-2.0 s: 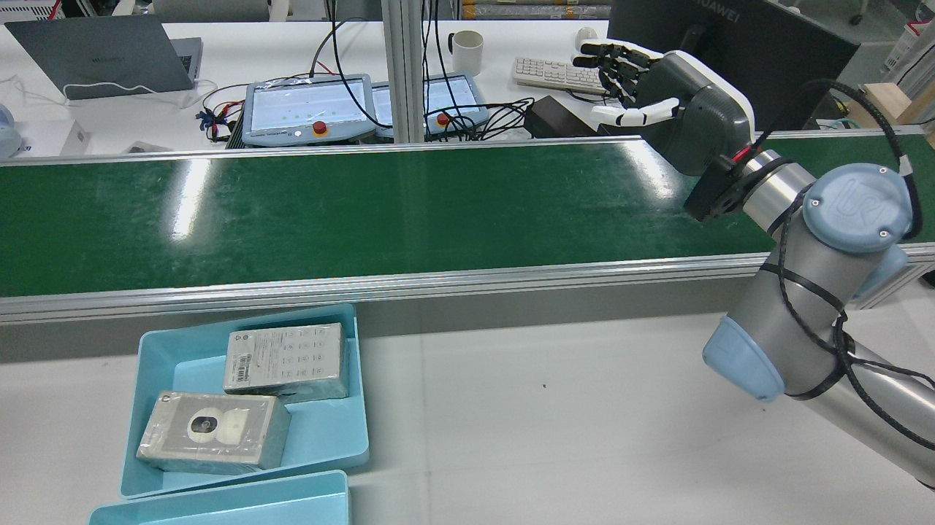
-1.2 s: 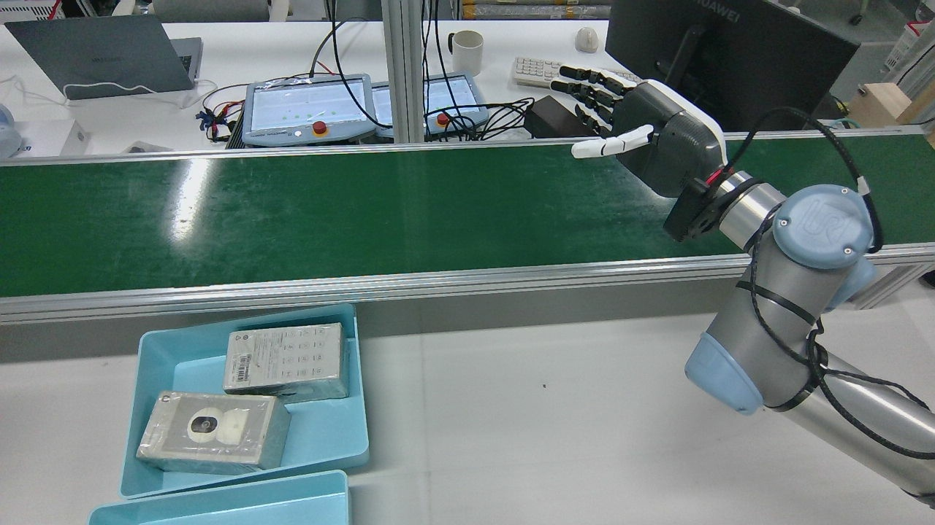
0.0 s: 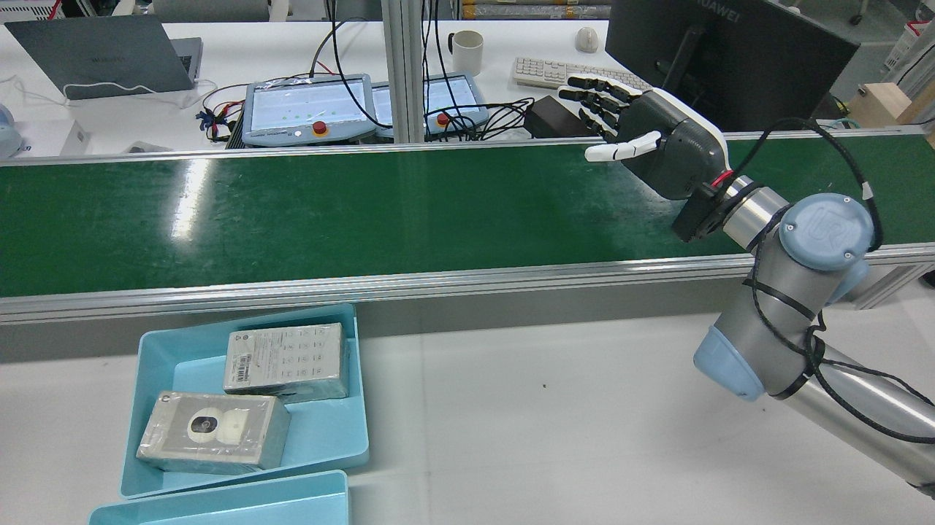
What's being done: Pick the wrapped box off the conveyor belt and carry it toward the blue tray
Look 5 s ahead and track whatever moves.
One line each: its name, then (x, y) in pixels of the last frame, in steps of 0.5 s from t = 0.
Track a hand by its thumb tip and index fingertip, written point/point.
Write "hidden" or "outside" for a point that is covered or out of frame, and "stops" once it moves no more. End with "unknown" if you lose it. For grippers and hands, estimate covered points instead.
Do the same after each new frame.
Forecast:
plastic-wrapped white box: hidden hidden hidden hidden (1, 203) (3, 199) (4, 193) (13, 187) (26, 182) (42, 179) (60, 177)
wrapped box with printed label: (286, 363) (286, 363) (286, 363) (286, 363) (286, 363) (288, 364) (291, 366) (289, 359) (111, 392) hidden hidden
metal reacher grabber tool: hidden hidden hidden hidden (41, 413) (81, 395) (151, 366) (153, 373) (24, 400) hidden hidden
five-fingered robot hand: (587, 155)/(567, 80) (599, 157)/(579, 83) (599, 153)/(580, 82) (600, 153)/(581, 81) (601, 152)/(582, 80) (601, 148)/(589, 91) (600, 142)/(599, 110) (600, 143)/(599, 112) (602, 137)/(610, 112) (602, 139)/(604, 110) (602, 139)/(601, 109)

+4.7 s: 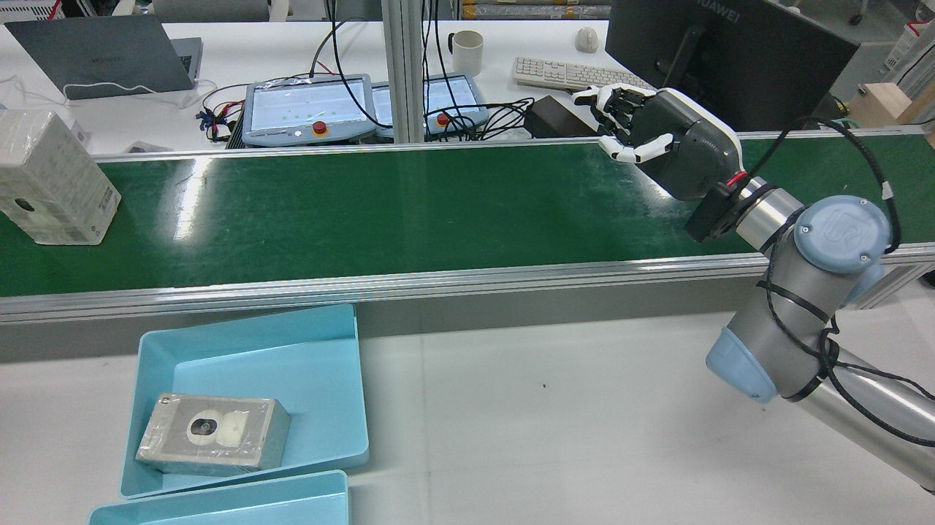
plastic-wrapped white box: (50, 178) (68, 177) (88, 176) (111, 174) (134, 174) (158, 172) (183, 172) (208, 171) (232, 170) (255, 169) (278, 168)
wrapped box with camera picture: (213, 433) (213, 433) (213, 433) (195, 410) hidden hidden hidden hidden hidden hidden hidden
metal reacher grabber tool: hidden (85, 435) (105, 435) (99, 419) hidden hidden hidden hidden hidden hidden hidden
five-fingered robot hand: (602, 140)/(600, 109) (603, 138)/(602, 108) (608, 147)/(590, 104) (621, 157)/(583, 100) (610, 163)/(584, 96) stops

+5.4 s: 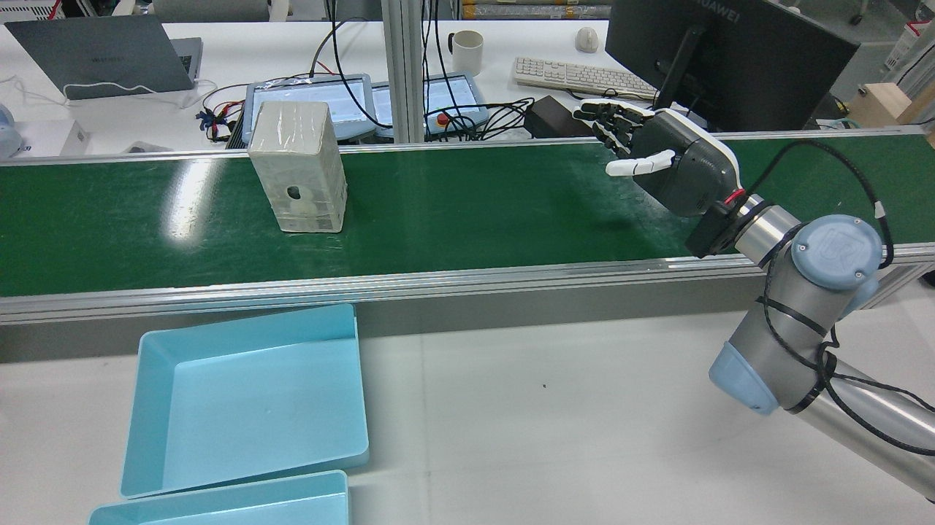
plastic-wrapped white box: (298, 168) (318, 166) (341, 165) (363, 164) (386, 163) (410, 163) (435, 162) (457, 160) (464, 157) (481, 152) (445, 170)
five-fingered robot hand: (606, 169)/(581, 106) (586, 171)/(564, 115) (572, 163)/(549, 103) (550, 156)/(528, 95) (516, 161)/(499, 98) (495, 174)/(476, 105) (484, 185)/(462, 111) (478, 181)/(466, 110) (468, 173)/(471, 103) (487, 176)/(476, 94) (449, 188)/(441, 94)

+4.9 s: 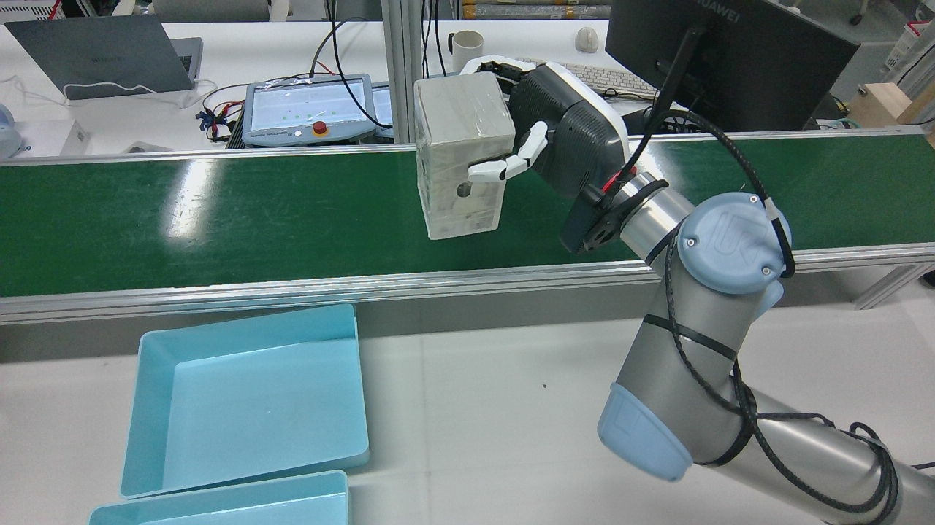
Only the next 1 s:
plastic-wrapped white box: (465, 155) (332, 258) (270, 297)
five-fingered robot hand: (469, 172)/(460, 79) (334, 282)/(331, 180) (264, 320)/(267, 227)

